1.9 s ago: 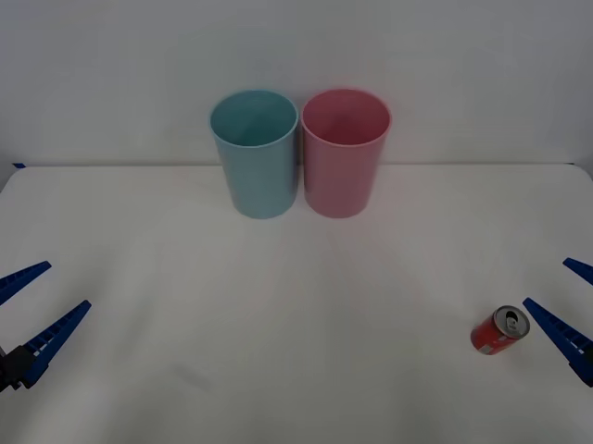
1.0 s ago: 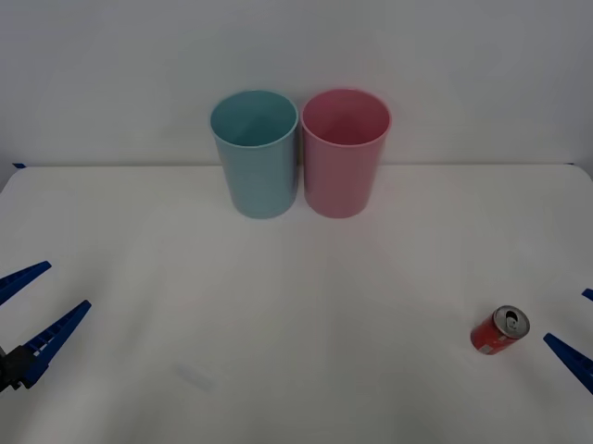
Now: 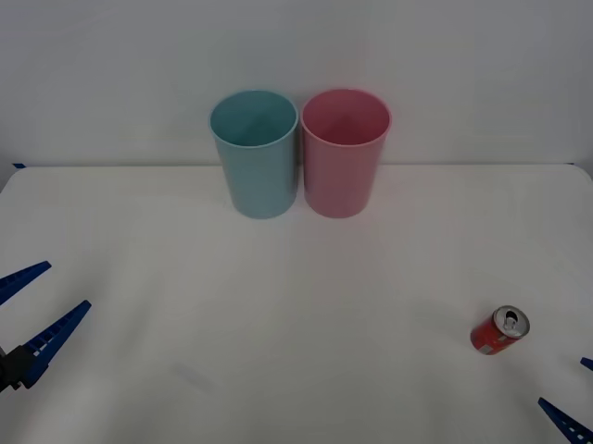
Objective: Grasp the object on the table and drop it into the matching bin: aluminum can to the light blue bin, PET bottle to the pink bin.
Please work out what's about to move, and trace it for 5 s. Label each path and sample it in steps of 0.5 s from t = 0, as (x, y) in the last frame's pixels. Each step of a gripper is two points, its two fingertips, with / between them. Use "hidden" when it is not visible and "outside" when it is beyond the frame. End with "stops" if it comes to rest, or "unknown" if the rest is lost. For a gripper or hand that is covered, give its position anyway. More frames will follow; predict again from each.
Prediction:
red aluminum can: (499, 330) (499, 330) (499, 330) (499, 330) (499, 330) (500, 330) (497, 331) (497, 333) (498, 326) (494, 313) (478, 296)
right gripper: (540, 400)/(582, 360) (512, 389)/(554, 355) (493, 374)/(537, 344) (475, 358)/(521, 332) (464, 345)/(512, 321) (457, 335)/(505, 314) (464, 329)/(498, 320) (473, 327)/(492, 321) (475, 321)/(494, 315) (467, 311)/(482, 298) (448, 298)/(460, 278)

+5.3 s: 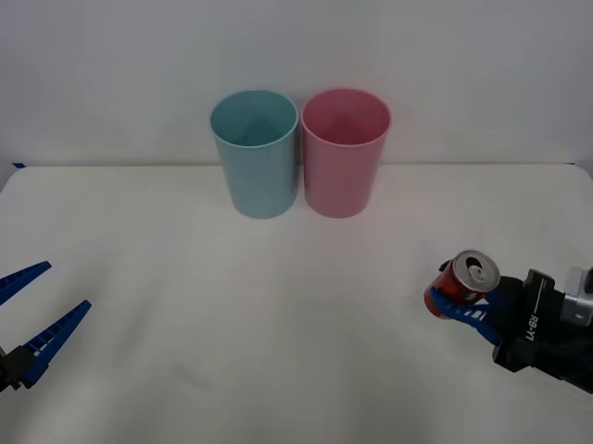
red aluminum can: (461, 284) (407, 230) (346, 163) (307, 105) (271, 61) (259, 49) (247, 37) (249, 120) (256, 159) hidden hidden
right gripper: (431, 290)/(441, 267) (376, 237)/(387, 215) (317, 168)/(335, 151) (279, 107)/(302, 95) (245, 61)/(270, 52) (234, 50)/(259, 42) (223, 38)/(248, 31) (210, 35)/(252, 22) (205, 35)/(260, 17) (217, 40)/(273, 21) (245, 60)/(300, 36)

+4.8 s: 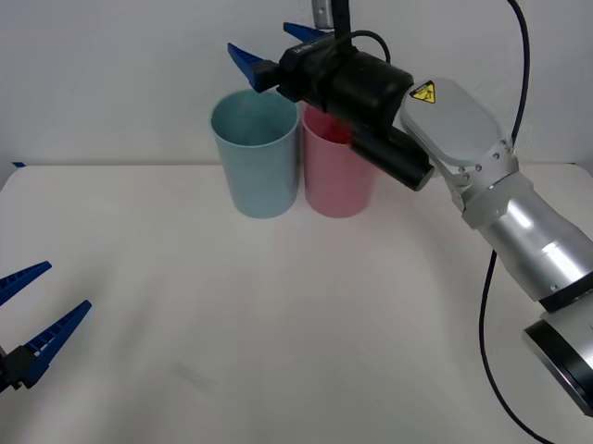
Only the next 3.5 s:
right gripper: (229, 45)/(284, 25) (269, 84)/(323, 54) (322, 146)/(372, 104) (368, 200)/(415, 150) (412, 244)/(456, 190) (454, 273)/(494, 222) (491, 298)/(530, 250) (512, 315)/(553, 269)

